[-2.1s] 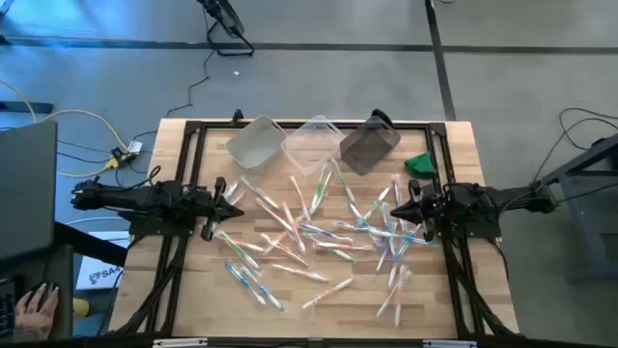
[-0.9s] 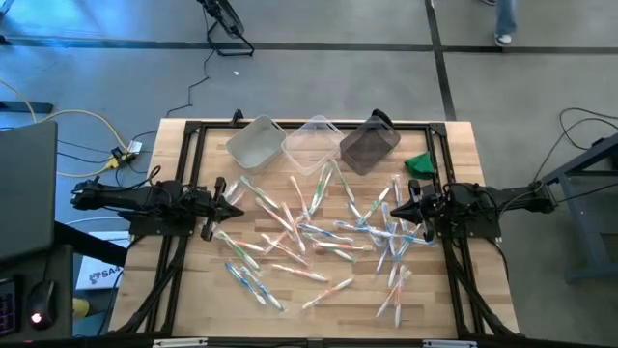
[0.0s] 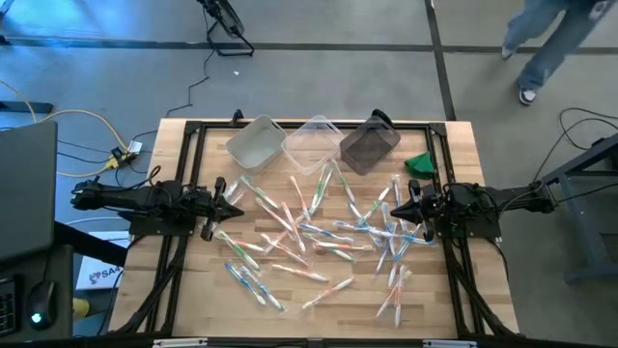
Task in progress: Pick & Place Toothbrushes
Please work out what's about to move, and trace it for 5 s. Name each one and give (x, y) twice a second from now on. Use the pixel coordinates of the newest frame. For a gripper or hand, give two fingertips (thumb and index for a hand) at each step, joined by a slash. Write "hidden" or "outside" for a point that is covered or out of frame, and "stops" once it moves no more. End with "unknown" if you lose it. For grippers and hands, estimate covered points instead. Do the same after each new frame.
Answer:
hand on the left: outside outside outside (456, 26)/(452, 29) (458, 38)/(454, 41) (441, 42)/(437, 45) (430, 35)/(427, 40) (456, 15)/(456, 25) (436, 3)/(439, 10) outside outside
hand on the right: outside outside outside (562, 51)/(550, 54) (567, 75)/(555, 77) (552, 68)/(538, 71) (536, 46)/(524, 51) (513, 36)/(500, 39) (475, 33)/(461, 38) (484, 70)/(487, 78) (462, 66)/(466, 76)

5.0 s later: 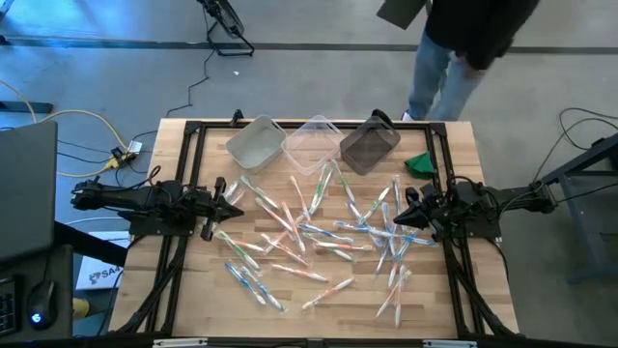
hand on the left: outside outside (348, 0)/(344, 2) outside (321, 25)/(320, 33) (362, 42)/(362, 49) (413, 63)/(415, 69) (464, 85)/(467, 89) (490, 88)/(495, 94) (494, 69)/(496, 78) (511, 79)/(514, 86)
hand on the right: (462, 66)/(466, 76) (403, 81)/(403, 90) (364, 86)/(365, 96) (369, 60)/(373, 68) (396, 36)/(400, 44) outside outside outside outside (557, 118)/(562, 126) (549, 107)/(555, 111)

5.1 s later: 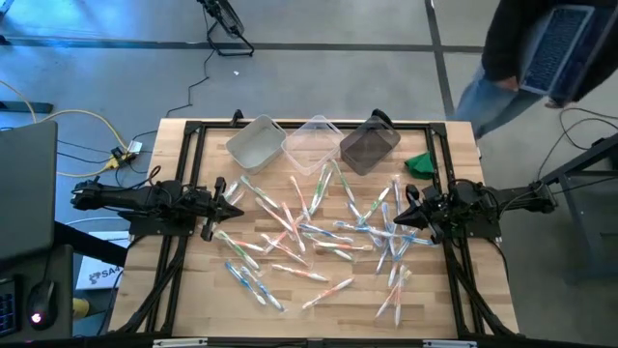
hand on the left: (516, 82)/(519, 89) (565, 132)/(569, 138) outside outside outside outside outside outside outside outside outside
robot's left gripper: (244, 215)/(244, 215) (244, 215)/(244, 215) (244, 215)/(244, 215) (244, 215)/(244, 215) (245, 204)/(245, 204) (244, 187)/(244, 187) stops
robot's right gripper: (394, 221)/(394, 221) (394, 221)/(394, 221) (393, 216)/(393, 216) (392, 211)/(392, 211) (395, 203)/(395, 203) (396, 186)/(396, 185) (395, 184)/(395, 184) (395, 185)/(395, 185) (398, 179)/(398, 179) (391, 173)/(391, 173) (384, 168)/(384, 168)

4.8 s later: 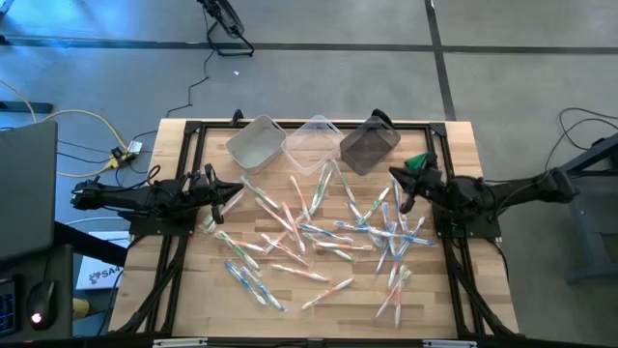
robot's right gripper: (388, 169)/(388, 169) (377, 167)/(378, 166) (361, 171)/(361, 171) (356, 183)/(356, 183) (354, 185)/(354, 185) (347, 178)/(347, 178) (340, 181)/(340, 181) (343, 180)/(343, 180) (343, 184)/(349, 180) (343, 186)/(348, 183) (345, 189)/(350, 187)

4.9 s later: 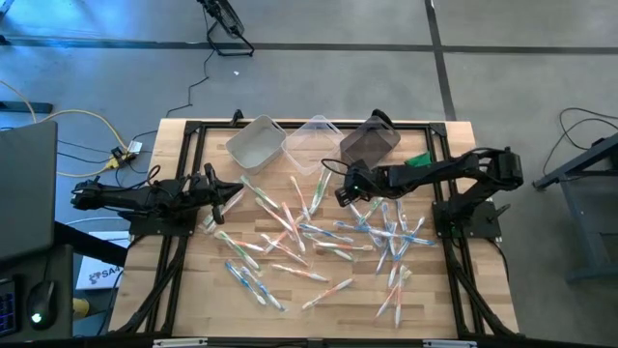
wrapped green toothbrush: (344, 181) (344, 181) (344, 181) (344, 181) (344, 181) (344, 181) (344, 181) (343, 181) (339, 182) (341, 173) (356, 152)
robot's right gripper: (345, 188)/(350, 185) (345, 190)/(350, 187) (345, 189)/(351, 187) (346, 195)/(352, 192) (346, 195)/(351, 193) (346, 196)/(351, 193) (346, 196)/(351, 193) (348, 195)/(350, 194) (347, 197)/(348, 196) (347, 188)/(348, 187) (359, 158)/(360, 157)

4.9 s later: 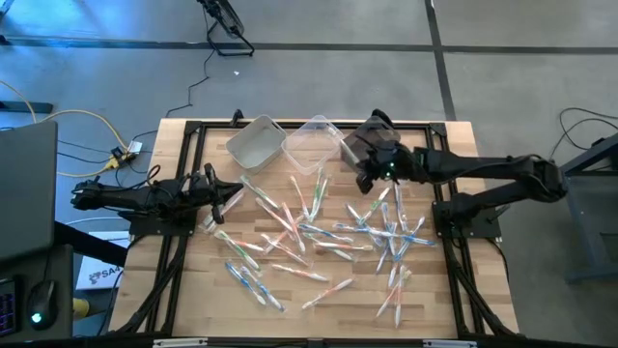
wrapped green toothbrush: (355, 159) (357, 122) (356, 128) (361, 133) (364, 139) (367, 143) (370, 145) stops
robot's left gripper: (244, 187)/(244, 187) (237, 171)/(237, 171) stops
robot's right gripper: (357, 163)/(358, 162) (369, 138)/(370, 138) (371, 136)/(371, 135) (378, 137)/(378, 136) (382, 141)/(382, 140) (388, 143)/(388, 143) (388, 145)/(388, 143) (388, 144)/(388, 136) (365, 148)/(366, 143) (346, 152)/(347, 149) (346, 146)/(346, 146)

